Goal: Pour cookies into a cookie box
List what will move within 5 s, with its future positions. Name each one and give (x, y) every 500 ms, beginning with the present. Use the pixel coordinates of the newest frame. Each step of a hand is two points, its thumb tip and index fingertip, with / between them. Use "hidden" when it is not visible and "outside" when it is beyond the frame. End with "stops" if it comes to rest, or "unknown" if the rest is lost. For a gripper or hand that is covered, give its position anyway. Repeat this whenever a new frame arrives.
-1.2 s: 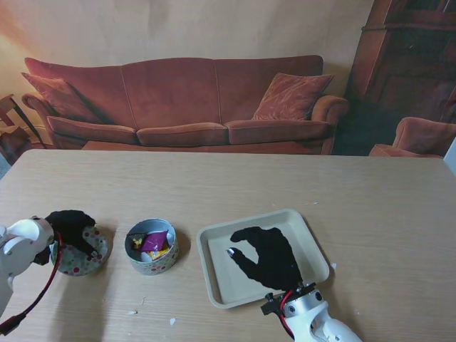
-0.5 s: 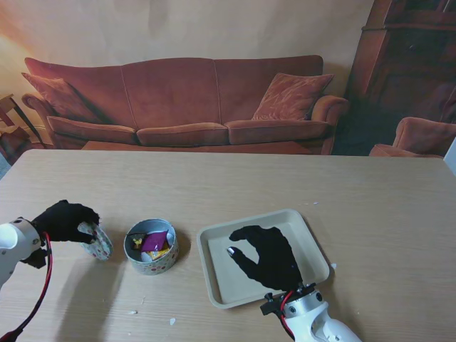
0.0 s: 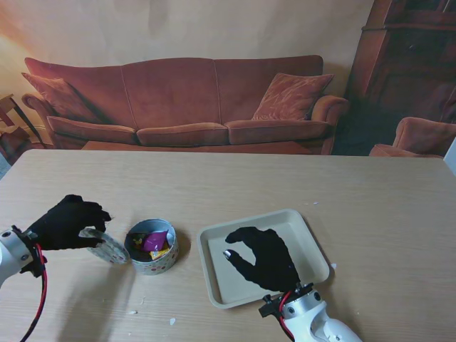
round polka-dot lid: (104, 246) (120, 251) (142, 252) (150, 244) stops
left black-gloved robot hand: (102, 242)/(103, 229) (113, 249)/(117, 237) (142, 246)/(144, 232) (155, 230)/(152, 217) (153, 223)/(147, 213) (147, 224)/(140, 217) (145, 224)/(140, 219) (147, 214)/(147, 195) (154, 237)/(161, 209) (162, 252)/(171, 224) (164, 253)/(173, 226)
right black-gloved robot hand: (225, 253)/(227, 241) (224, 253)/(225, 241) (219, 259)/(220, 247) (220, 260)/(220, 247) (218, 263)/(218, 251) (216, 266)/(216, 254) (215, 267)/(215, 256) stops

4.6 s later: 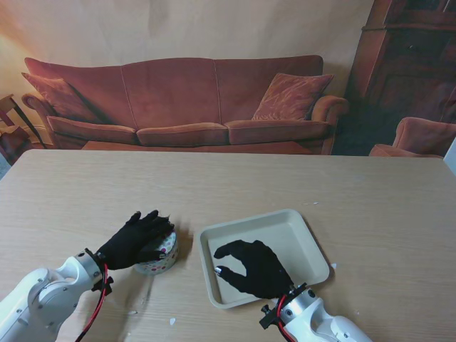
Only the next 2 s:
left black-gloved robot hand: (163, 255)/(173, 227) (164, 252)/(173, 225) (162, 245)/(171, 217) (160, 247)/(167, 215) (159, 253)/(165, 216)
right black-gloved robot hand: (216, 269)/(215, 257) (215, 271)/(214, 258) (215, 271)/(214, 258) (216, 267)/(215, 244) (218, 263)/(216, 225)

